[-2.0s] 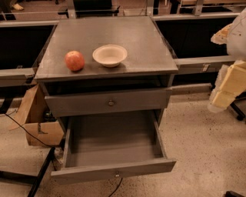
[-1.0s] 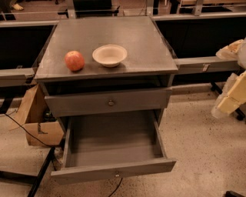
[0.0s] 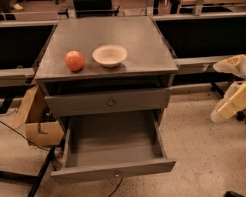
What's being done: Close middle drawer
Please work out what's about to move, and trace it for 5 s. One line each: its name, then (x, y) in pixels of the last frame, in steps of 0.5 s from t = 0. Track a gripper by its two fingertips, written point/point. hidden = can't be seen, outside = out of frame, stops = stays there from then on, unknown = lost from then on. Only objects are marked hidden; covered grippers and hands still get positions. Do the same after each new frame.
robot gripper: (214, 119)/(215, 67) (214, 117)/(218, 55) (214, 119)/(218, 53) (208, 126)/(210, 61) (194, 138)/(196, 81) (179, 155)/(183, 105) (161, 172)/(170, 128) (156, 170)/(165, 128) (147, 168)/(155, 130) (143, 171)/(150, 135) (141, 170)/(147, 140)

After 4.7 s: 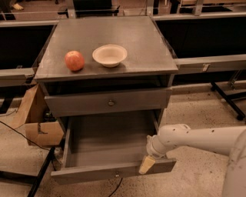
gray wooden drawer with knob: (114, 147) (114, 146) (113, 145) (113, 144) (113, 144) (113, 143) stops
robot gripper: (141, 172)/(148, 137) (141, 169)/(147, 142) (141, 167)/(145, 146) (140, 165)/(144, 149) (140, 164)/(143, 149) (139, 162)/(143, 144) (139, 159)/(143, 139) (135, 151)/(145, 125) (132, 143)/(146, 112) (139, 145)/(147, 126) (146, 147)/(148, 141)

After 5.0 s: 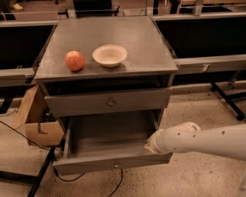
gray wooden drawer with knob: (113, 141) (113, 141) (113, 141) (113, 141) (113, 140) (113, 140) (113, 139) (113, 138) (112, 137) (112, 135) (112, 134)
robot gripper: (146, 147)/(148, 141) (146, 154)/(149, 149) (148, 162)/(153, 152) (153, 165)/(156, 154) (154, 165)/(157, 154) (153, 163)/(157, 152) (152, 162)/(156, 150) (151, 160)/(155, 148) (150, 158)/(154, 146) (148, 155)/(152, 144) (147, 152)/(151, 140)

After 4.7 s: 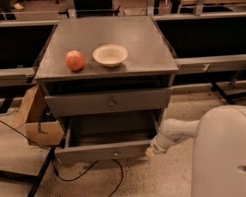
gray wooden drawer with knob: (112, 135) (112, 133) (112, 132) (112, 132) (112, 131) (111, 129) stops
robot gripper: (148, 154)/(152, 142) (146, 150)/(150, 139) (145, 148)/(149, 138) (144, 146)/(149, 136) (143, 144)/(148, 135) (136, 149)/(146, 134) (135, 148)/(145, 133) (134, 142)/(141, 131) (132, 140)/(139, 130) stops

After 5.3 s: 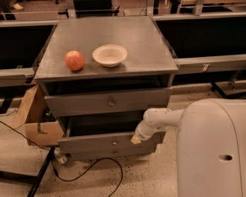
robot gripper: (132, 142)/(138, 132) (130, 144)/(137, 132) (127, 152)/(137, 130) (127, 155)/(137, 131) (128, 154)/(138, 131) (132, 141)/(137, 129) (132, 134)/(136, 127) (132, 134)/(136, 127) (132, 134)/(136, 126) (131, 135)/(136, 126) (128, 140)/(135, 125)

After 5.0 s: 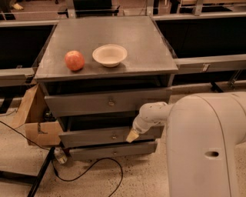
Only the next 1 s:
robot gripper: (128, 140)/(135, 125) (128, 143)/(137, 121) (127, 136)/(137, 118)

